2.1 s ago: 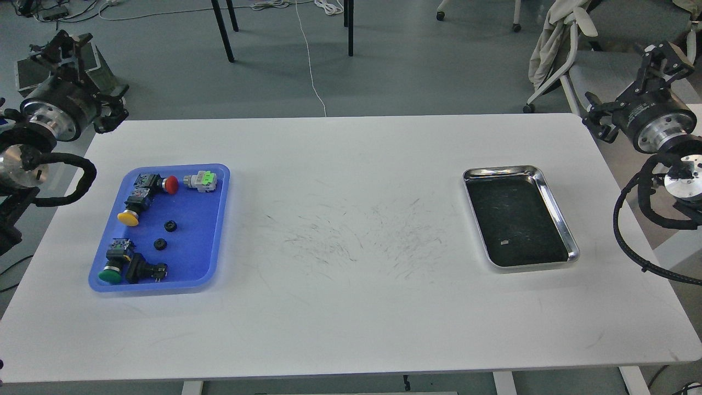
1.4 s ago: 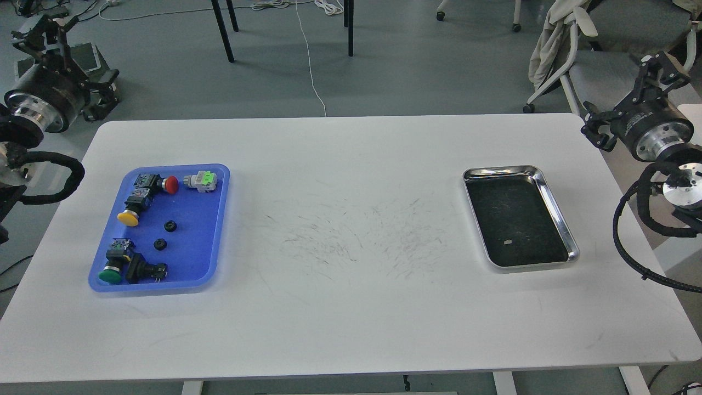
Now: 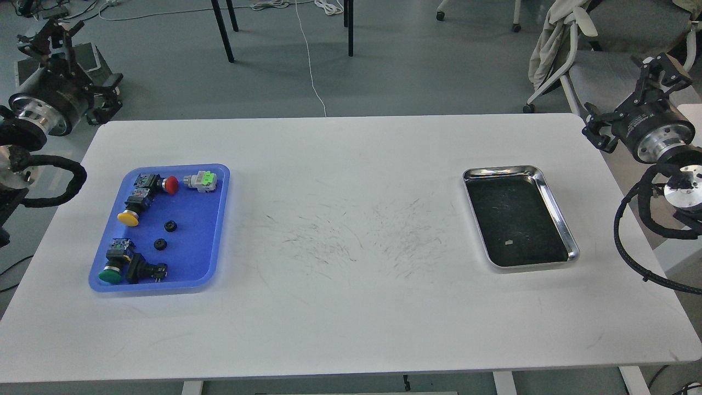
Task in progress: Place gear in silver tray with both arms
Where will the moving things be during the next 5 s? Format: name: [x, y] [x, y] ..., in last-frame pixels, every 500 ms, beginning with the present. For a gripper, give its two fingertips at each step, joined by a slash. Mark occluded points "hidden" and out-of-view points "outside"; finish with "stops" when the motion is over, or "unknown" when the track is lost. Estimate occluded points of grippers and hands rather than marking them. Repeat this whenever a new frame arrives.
small black gear: [170, 226] [170, 226] [170, 226] [170, 226] [170, 226] [170, 226] [170, 226] [170, 226] [165, 220] [158, 212] [150, 204]
robot's left gripper: [81, 26]/[118, 73] outside/[124, 48] [140, 39]/[128, 72] [165, 68]/[141, 87] [199, 176]/[168, 163] [199, 202]/[170, 184] [187, 218]/[157, 201] [191, 221]/[165, 208] [180, 226]/[164, 219] [178, 224]/[172, 221] [153, 195]/[150, 195]
robot's right gripper: [638, 59]/[594, 102] [638, 61]/[595, 104] [639, 62]/[596, 105] [639, 63]/[596, 106] [638, 63]/[596, 107] [642, 63]/[600, 107] [639, 65]/[598, 109] [638, 68]/[598, 111] [637, 69]/[597, 113] stops

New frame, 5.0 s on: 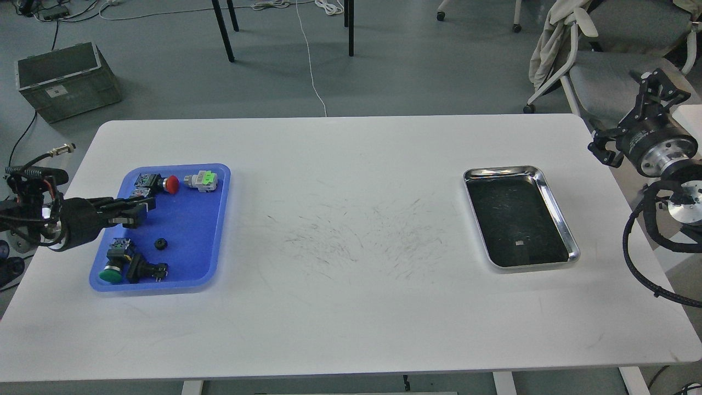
small black gear: [150, 204] [258, 155] [358, 194] [379, 211] [389, 217] [406, 229] [409, 247] [413, 275] stops
robot's left gripper: [154, 193]/[151, 192] [257, 124]/[255, 123] [367, 198]/[365, 196] [371, 206]/[369, 204] [397, 217]/[395, 215] [408, 228]/[404, 224] [422, 238]/[410, 226] [431, 228]/[411, 213] [420, 124]/[394, 118] [277, 36]/[252, 49] [156, 33]/[143, 66]
robot's right gripper: [636, 74]/[598, 118] [634, 75]/[597, 119] [647, 69]/[608, 114] [656, 67]/[617, 113] [662, 68]/[623, 113] [661, 68]/[623, 113] [661, 68]/[623, 113] [651, 74]/[618, 120] [628, 54]/[615, 104] [553, 44]/[573, 78] [448, 88]/[482, 98]

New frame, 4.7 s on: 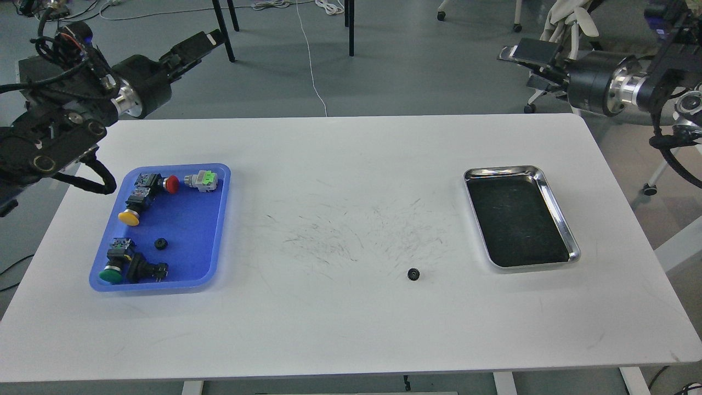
small black gear: [412, 274] [412, 274] [412, 274] [412, 274] [412, 274] [412, 274] [412, 274] [412, 274] [408, 273] [439, 231] [501, 236]
robot's left gripper: [205, 34]/[185, 58] [124, 39]/[120, 77] [96, 38]/[103, 81] [72, 28]/[85, 73] [64, 26]/[79, 71] [58, 22]/[75, 68] [54, 21]/[72, 67] stops
robot's right gripper: [495, 58]/[523, 82] [418, 129]/[454, 119] [399, 227]/[417, 192] [413, 278]/[423, 242] [418, 284]/[426, 255] [418, 288]/[425, 262] [414, 285]/[418, 267] [418, 283]/[421, 270] [413, 279]/[415, 272] [435, 237]/[436, 236] [523, 210]/[523, 209]

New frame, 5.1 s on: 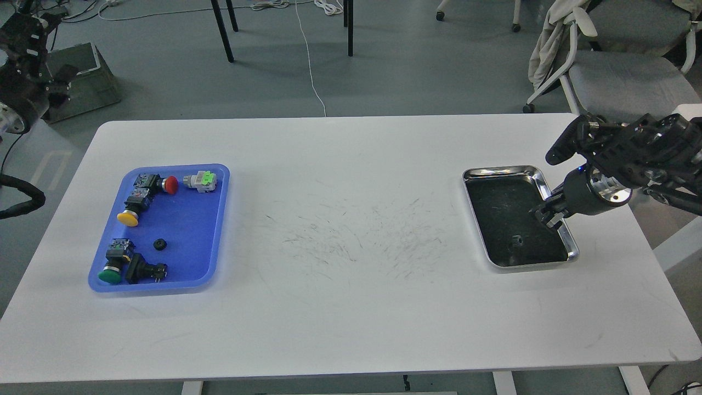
robot's left gripper: [54, 19]/[72, 65] [55, 18]/[73, 65] [53, 21]/[73, 68] [61, 21]/[82, 71] [87, 74]/[89, 116] [162, 165]/[134, 170] [190, 208]/[162, 194] [175, 230]/[151, 214] [174, 240]/[156, 229] [173, 240]/[155, 229] [177, 240]/[162, 231]
robot's right gripper: [535, 217]/[536, 217] [522, 225]/[533, 211] [465, 160]/[487, 144] [461, 67]/[483, 75] [540, 8]/[537, 48] outside/[581, 34] outside/[599, 33] outside/[598, 32] outside/[597, 34] stops

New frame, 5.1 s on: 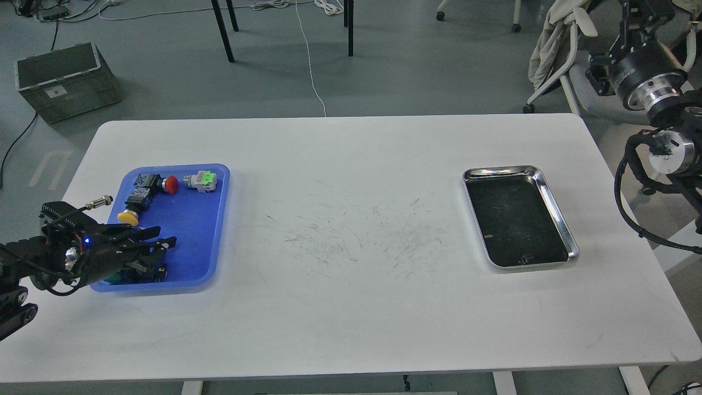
small black gear: [160, 244] [160, 244] hidden hidden hidden hidden hidden hidden [171, 243] [168, 188] [240, 137]
robot's left gripper: [176, 239]/[163, 231] [178, 242]/[166, 235] [182, 244]/[175, 239] [179, 246]/[168, 238] [181, 248]/[163, 236] [185, 250]/[167, 238] [186, 253]/[168, 241] [183, 252]/[173, 245] [176, 242]/[169, 237] [175, 181]/[168, 178] [243, 130]/[237, 129]

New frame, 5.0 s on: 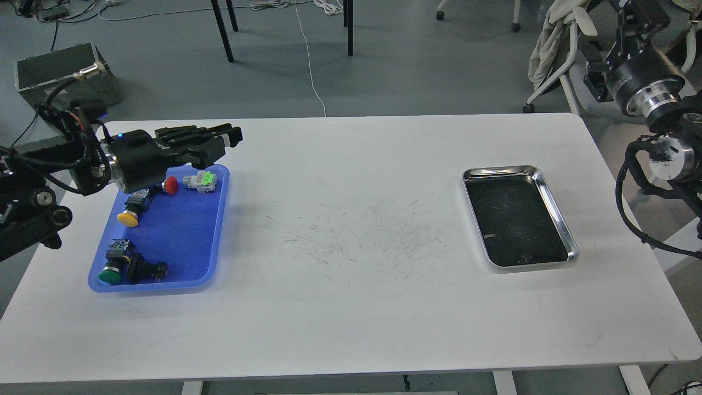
small black gear: [236, 136] [346, 162] [390, 191] [395, 211] [392, 225] [399, 244] stops
robot's left gripper: [239, 132]/[233, 130] [348, 158]/[345, 156] [426, 203]/[423, 201] [389, 207]/[386, 205] [393, 228]/[390, 226] [402, 242]/[398, 239] [409, 243]/[396, 235] [413, 231]/[395, 223] [372, 121]/[349, 122] [220, 51]/[199, 74] [142, 53]/[139, 91]
robot's right gripper: outside/[591, 45] outside/[592, 41] outside/[599, 35] outside/[599, 32] outside/[595, 28] outside/[594, 26] outside/[592, 32] outside/[582, 31] outside/[567, 14] [508, 14]/[525, 45] [425, 100]/[454, 109]

